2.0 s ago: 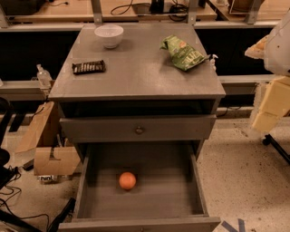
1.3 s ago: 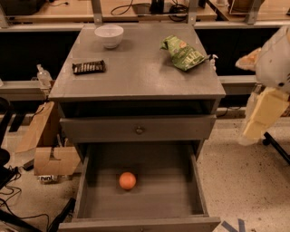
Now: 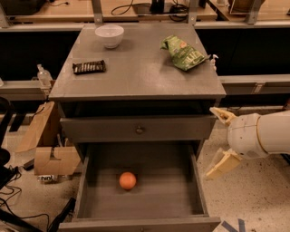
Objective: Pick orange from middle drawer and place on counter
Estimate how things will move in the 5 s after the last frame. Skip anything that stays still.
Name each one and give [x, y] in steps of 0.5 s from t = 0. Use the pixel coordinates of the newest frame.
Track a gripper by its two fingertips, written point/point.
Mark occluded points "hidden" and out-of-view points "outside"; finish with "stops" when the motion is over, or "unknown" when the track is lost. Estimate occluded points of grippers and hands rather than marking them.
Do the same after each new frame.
robot gripper: [210, 109]/[204, 177] [210, 109]/[200, 177] [198, 122]/[184, 184] [182, 139]/[164, 192] [171, 148]/[152, 196] [164, 149]/[145, 197] [156, 151]/[139, 198] [146, 155]/[126, 198] [142, 158]/[121, 198] [138, 161]/[118, 197] [132, 166]/[115, 197]

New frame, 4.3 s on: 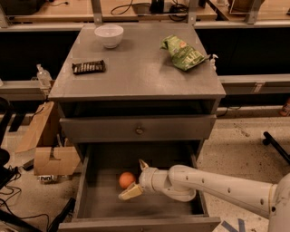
orange: [127, 181] [125, 182] [123, 183] [120, 184] [117, 185] [122, 180] [140, 166] [159, 149] [171, 127] [176, 104] [172, 84]
robot gripper: [140, 160]/[119, 197] [134, 164]/[116, 197] [128, 169]/[113, 197] [121, 174]/[111, 195] [118, 176]/[110, 193] [123, 171]/[116, 189] [140, 157]/[134, 175] [159, 139]/[154, 159] [171, 117]/[165, 136] [177, 95]/[170, 113] [173, 77]/[163, 92]

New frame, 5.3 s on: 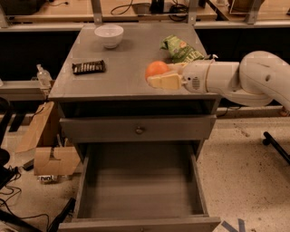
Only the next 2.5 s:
orange: [158, 73] [146, 70] [140, 71] [137, 74] stops
robot gripper: [159, 67]/[148, 80] [148, 64]/[136, 77] [142, 64]/[130, 79] [138, 67]/[127, 81] stops

